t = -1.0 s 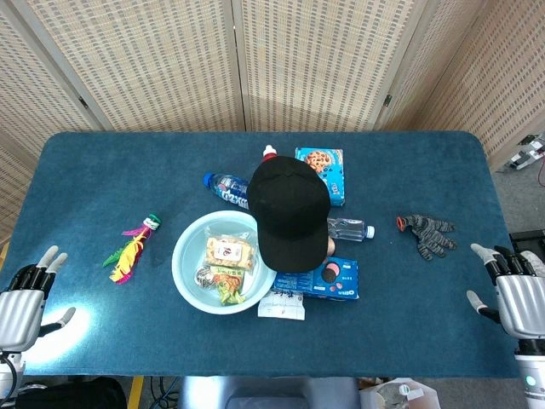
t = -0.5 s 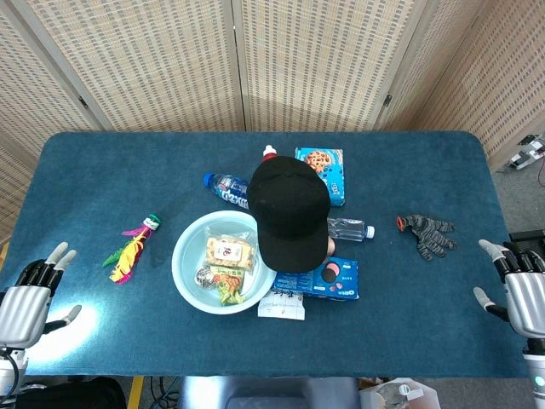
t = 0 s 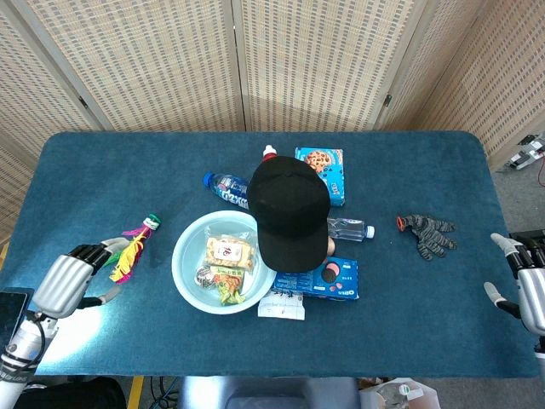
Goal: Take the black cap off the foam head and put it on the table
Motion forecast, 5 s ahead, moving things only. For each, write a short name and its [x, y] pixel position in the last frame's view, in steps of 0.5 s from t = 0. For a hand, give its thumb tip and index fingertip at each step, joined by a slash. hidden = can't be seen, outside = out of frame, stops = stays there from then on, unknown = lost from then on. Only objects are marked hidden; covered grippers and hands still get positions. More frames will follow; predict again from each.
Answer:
left robot hand: [119, 288]/[129, 242] [175, 274]/[189, 247] [206, 273]/[231, 247] [235, 271]/[261, 249] [254, 268]/[275, 249] [266, 266]/[284, 246] [276, 268]/[292, 245] [278, 266]/[294, 243] [274, 258]/[290, 236] [267, 252]/[282, 235] [263, 245]/[274, 232]
right robot hand: [486, 285]/[492, 235] [490, 287]/[496, 238] [495, 291]/[503, 242] [500, 295]/[509, 246] [506, 298]/[515, 249] [510, 301]/[520, 252] [513, 303]/[523, 254] [515, 304]/[525, 255] [513, 303]/[523, 254] [512, 302]/[521, 253] [508, 299]/[516, 251]

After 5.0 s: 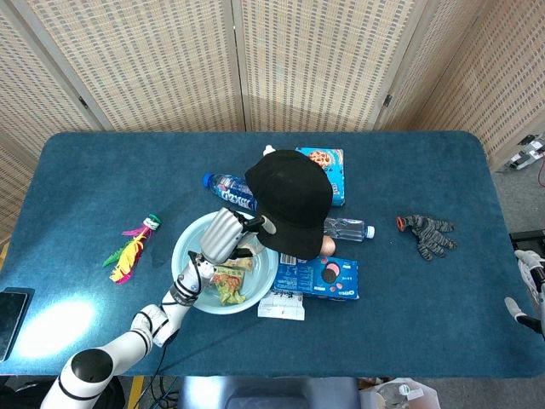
black cap: [290, 203] [289, 201] [292, 182] [286, 153] [241, 130] [182, 144] [160, 180] [150, 189] [144, 202] [141, 213] [138, 219]
left robot hand: [263, 245]/[274, 232] [260, 234]/[269, 222] [274, 205]/[279, 195] [265, 156]/[266, 148] [211, 125]/[211, 117] [150, 142]/[150, 135] [132, 178]/[134, 170] [118, 209]/[120, 200] [108, 232]/[110, 220] [105, 248]/[107, 222] [95, 261]/[97, 213]
right robot hand: [508, 299]/[516, 251] [508, 298]/[516, 251] [510, 300]/[519, 252] [512, 301]/[521, 253] [507, 299]/[517, 252] [501, 297]/[508, 251] [501, 301]/[509, 253] [497, 300]/[504, 252] stops

